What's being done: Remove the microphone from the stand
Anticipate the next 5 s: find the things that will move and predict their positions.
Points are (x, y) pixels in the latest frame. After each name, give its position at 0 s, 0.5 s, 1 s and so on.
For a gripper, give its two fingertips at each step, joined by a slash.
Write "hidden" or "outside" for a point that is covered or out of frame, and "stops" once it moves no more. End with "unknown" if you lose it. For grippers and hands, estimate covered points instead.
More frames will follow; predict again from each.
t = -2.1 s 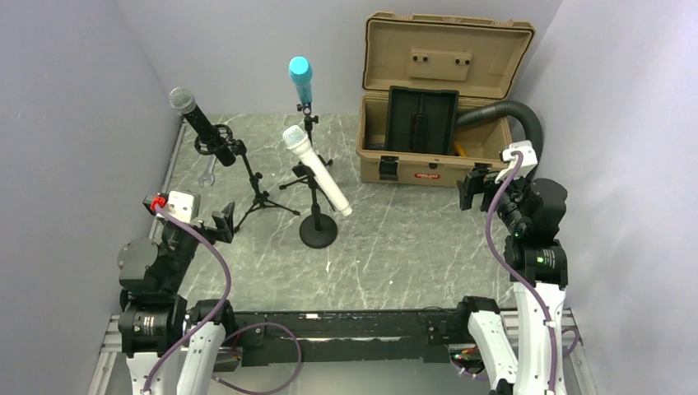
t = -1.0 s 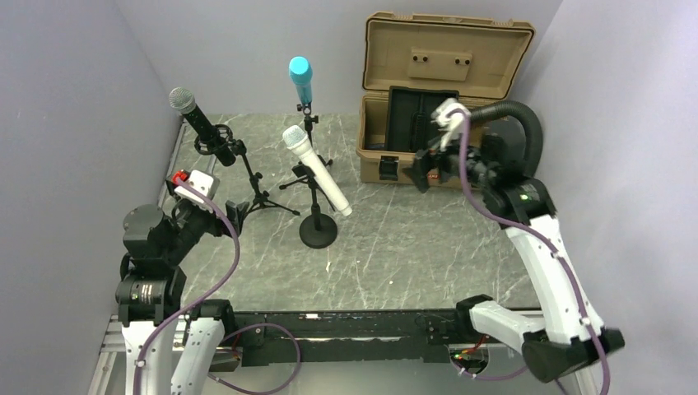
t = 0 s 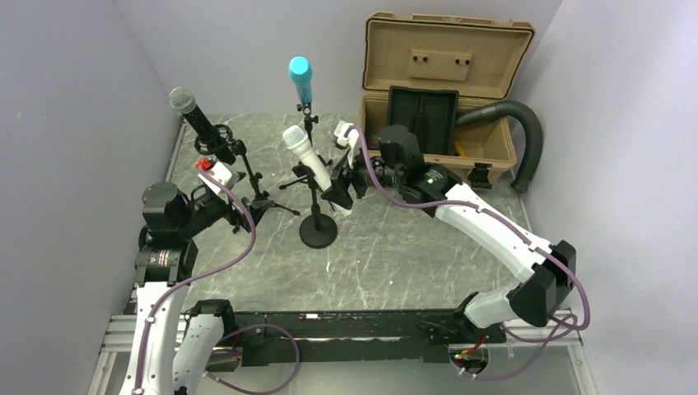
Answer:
white microphone: (316, 170) (315, 168) (318, 178) (327, 184) (336, 190) (342, 193) (342, 191) (347, 184) (376, 190) (410, 203) (429, 224)
black round-base microphone stand: (315, 212) (315, 211) (315, 215) (323, 221) (331, 228) (336, 232) (337, 232) (336, 230) (335, 226) (333, 222) (332, 220)
robot's left gripper: (246, 174)/(272, 199) (247, 175)/(272, 200) (269, 174)/(286, 204) (306, 188)/(310, 223) (317, 188)/(319, 223) (326, 191)/(326, 219) (329, 194)/(329, 208) (327, 191)/(329, 205) (325, 188)/(327, 202) (321, 185)/(325, 197) (318, 184)/(322, 196)
robot's right gripper: (321, 195)/(332, 171) (318, 187)/(324, 177) (324, 198)/(328, 186) (338, 216)/(338, 204) (347, 215)/(347, 203) (349, 214)/(348, 201) (349, 212)/(349, 200) (356, 201)/(357, 189) (379, 195)/(382, 183) (414, 217)/(422, 208) (444, 239)/(453, 232)

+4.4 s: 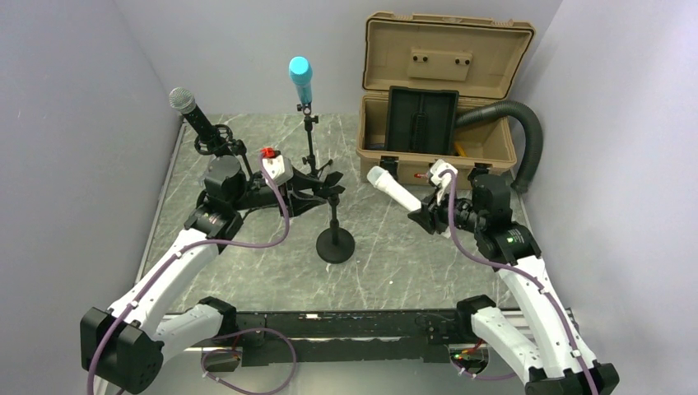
white microphone: (408, 201) (427, 221) (441, 238) (431, 240) (418, 234) (406, 228) (401, 228) stops
robot's left gripper: (322, 185)/(325, 198) (318, 184)/(322, 196) (318, 183)/(322, 195) (318, 182)/(322, 195) (318, 182)/(322, 195) (318, 181)/(322, 194) (318, 181)/(322, 194) (317, 182)/(321, 195) (316, 180)/(321, 197) (313, 172)/(323, 205) (297, 170)/(310, 204)
robot's right gripper: (409, 213)/(416, 204) (442, 236)/(451, 228) (441, 247)/(449, 240) (432, 254)/(439, 247) (420, 248)/(427, 242) (406, 240)/(414, 235) (400, 241)/(412, 233) (396, 242)/(417, 225) (388, 200)/(406, 174) (363, 215)/(370, 184) (333, 218)/(336, 189)

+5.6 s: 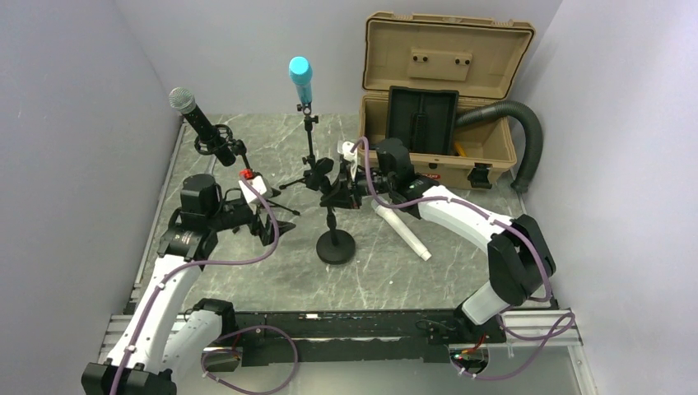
black round-base microphone stand: (330, 215) (325, 182) (331, 171) (339, 169) (334, 161) (336, 157) (342, 158) (345, 161) (354, 158) stops
robot's left gripper: (281, 194)/(295, 224) (305, 191)/(315, 218) (330, 190)/(336, 213) (342, 201)/(342, 204) (338, 195)/(339, 198) (338, 192)/(339, 195) (345, 192)/(346, 195) (352, 208)/(352, 211) (353, 188)/(355, 192) stops
robot's right gripper: (320, 202)/(320, 200) (318, 165)/(318, 162) (329, 145)/(330, 143) (338, 144)/(338, 142) (352, 165)/(363, 138) (339, 168)/(346, 151) (333, 164)/(334, 161) (344, 185)/(342, 169) (346, 173)/(350, 153) (347, 164)/(352, 153) (349, 162)/(351, 158)

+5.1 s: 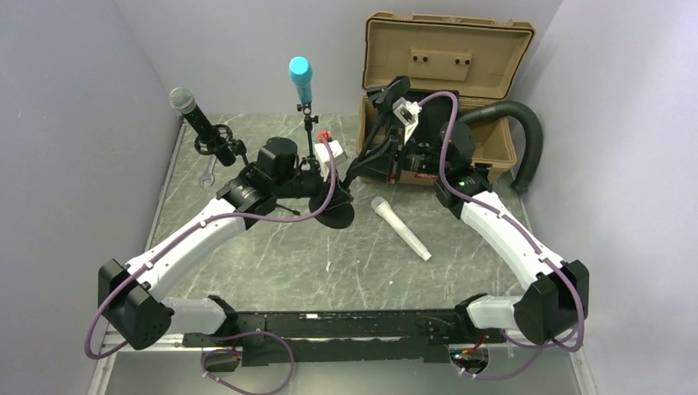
robot's left gripper: (351, 194)/(353, 198) (355, 211)/(355, 215) (347, 187)/(349, 191) (347, 186)/(350, 189) (349, 187)/(352, 191) (354, 207)/(354, 211) (356, 198)/(357, 202) (359, 192)/(360, 196) (360, 192)/(361, 195) (360, 200)/(360, 203) (358, 201)/(358, 205)
robot's right gripper: (351, 168)/(353, 163) (363, 186)/(361, 164) (363, 164)/(370, 142) (351, 160)/(358, 145) (348, 160)/(349, 157) (366, 172)/(371, 153) (365, 175)/(371, 152) (360, 172)/(366, 150) (355, 163)/(357, 157) (369, 167)/(377, 148) (380, 147)/(391, 121)

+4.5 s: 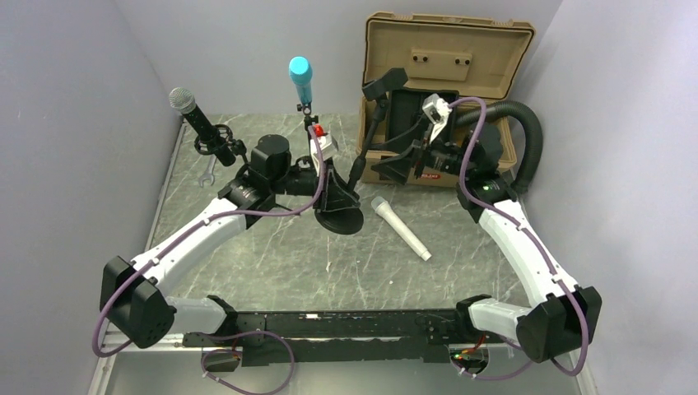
black round-base microphone stand: (359, 160) (358, 165) (357, 175) (355, 182) (353, 189) (355, 178) (357, 169) (359, 165) (357, 167) (356, 170) (356, 177)
robot's left gripper: (359, 200)/(360, 203) (358, 202)/(358, 205) (355, 208)/(356, 212) (354, 210)/(354, 214) (350, 217)/(351, 221) (353, 211)/(354, 214) (357, 200)/(358, 204) (359, 199)/(360, 203) (359, 203)/(360, 207) (356, 205)/(357, 209) (356, 210)/(356, 213)
robot's right gripper: (371, 165)/(380, 146) (381, 145)/(392, 118) (378, 134)/(388, 109) (376, 128)/(377, 122) (369, 142)/(371, 138) (359, 161)/(367, 141) (357, 173)/(363, 154) (351, 171)/(351, 168) (365, 175)/(371, 156) (379, 147)/(390, 116) (369, 134)/(376, 111)

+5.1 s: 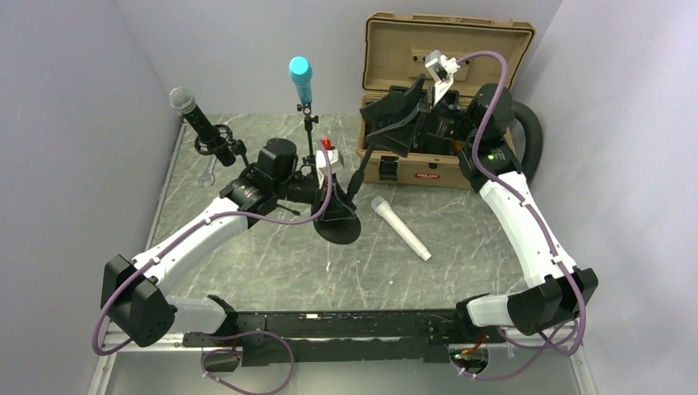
black round-base microphone stand: (357, 180) (357, 184) (353, 190) (351, 191) (351, 198) (329, 188) (280, 190) (227, 197) (192, 196) (172, 190) (176, 182)
robot's left gripper: (356, 211)/(356, 215) (355, 213)/(356, 217) (349, 215)/(350, 219) (348, 217)/(350, 220) (357, 215)/(358, 219) (345, 204)/(346, 208) (281, 193)/(284, 197) (228, 198)/(233, 200) (192, 202)/(198, 201) (177, 198)/(182, 196) (186, 191)/(191, 189)
robot's right gripper: (367, 134)/(373, 112) (366, 137)/(367, 130) (360, 147)/(362, 141) (358, 153)/(361, 148) (354, 182)/(355, 167) (370, 186)/(375, 156) (380, 182)/(389, 151) stops

